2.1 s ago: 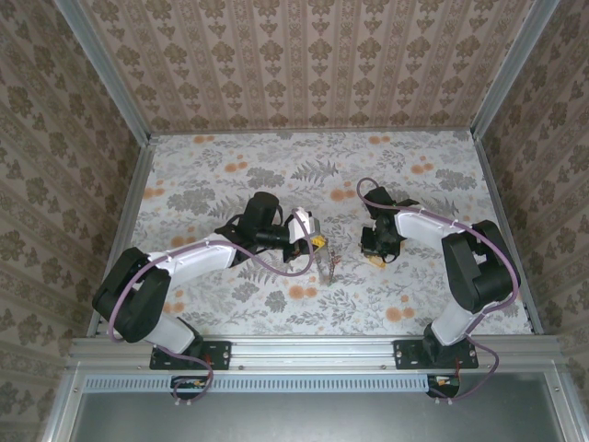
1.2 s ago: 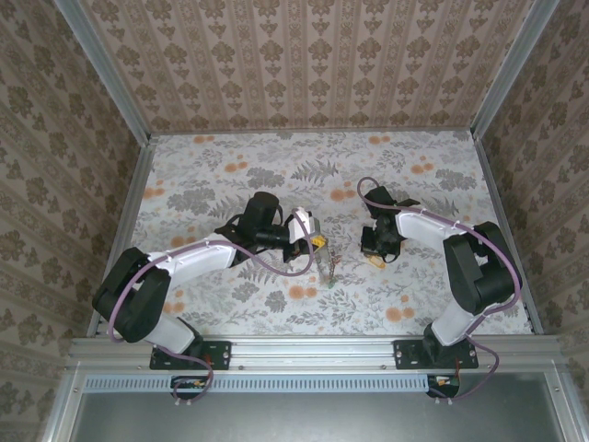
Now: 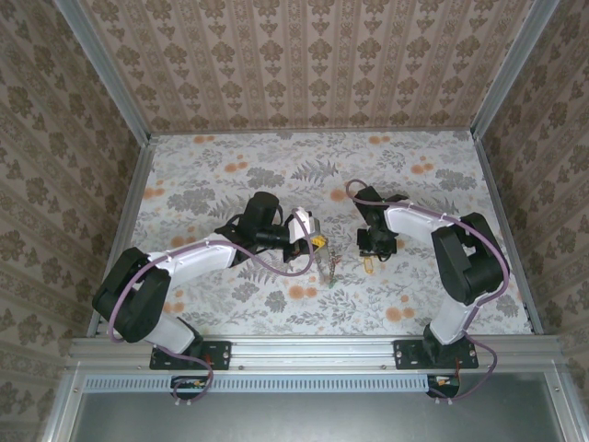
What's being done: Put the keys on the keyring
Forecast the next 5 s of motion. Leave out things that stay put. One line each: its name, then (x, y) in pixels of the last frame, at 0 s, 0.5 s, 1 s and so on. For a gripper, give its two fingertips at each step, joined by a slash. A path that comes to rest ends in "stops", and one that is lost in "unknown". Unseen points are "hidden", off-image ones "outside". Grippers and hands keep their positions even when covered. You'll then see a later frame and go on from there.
key with yellow tag: (368, 262) (367, 262) (366, 262) (364, 262) (364, 262) (364, 262) (362, 256) (359, 247) (352, 246) (341, 250) (334, 255)
robot's right gripper: (367, 255)/(375, 256) (366, 252)/(372, 253) (361, 250)/(371, 252) (362, 254)/(368, 255) (363, 254)/(366, 254) (363, 254)/(367, 255) (364, 254)/(365, 255) (362, 236)/(362, 236) (355, 240)/(355, 240) (341, 242)/(341, 242) (333, 250)/(333, 250)

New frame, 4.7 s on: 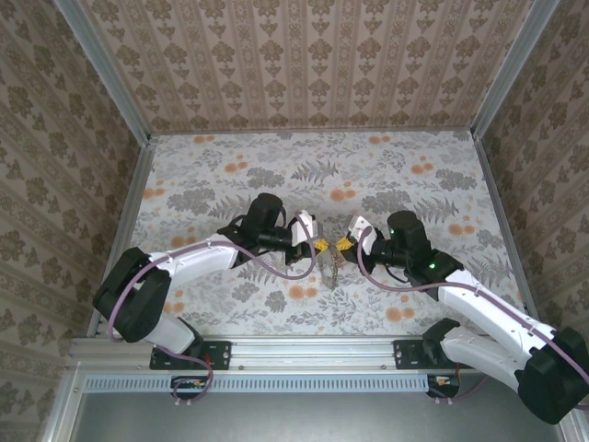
robot's right gripper: (337, 246)/(337, 246) (331, 250)/(331, 250) (332, 244)/(332, 244) (332, 243)/(332, 242) (330, 241)/(331, 241) (336, 242)/(336, 241) (331, 243)/(331, 243) (331, 243)/(331, 243) (331, 239)/(331, 239) (335, 239)/(335, 238) (338, 239)/(342, 234)

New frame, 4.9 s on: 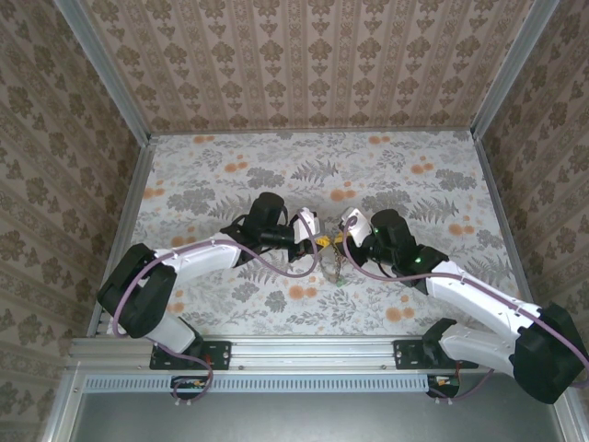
robot's right gripper: (337, 239)/(340, 236) (343, 236)/(351, 227) (338, 249)/(342, 240) (335, 250)/(337, 245) (335, 247)/(335, 247) (334, 248)/(335, 248) (335, 249)/(335, 249) (336, 251)/(337, 247) stops

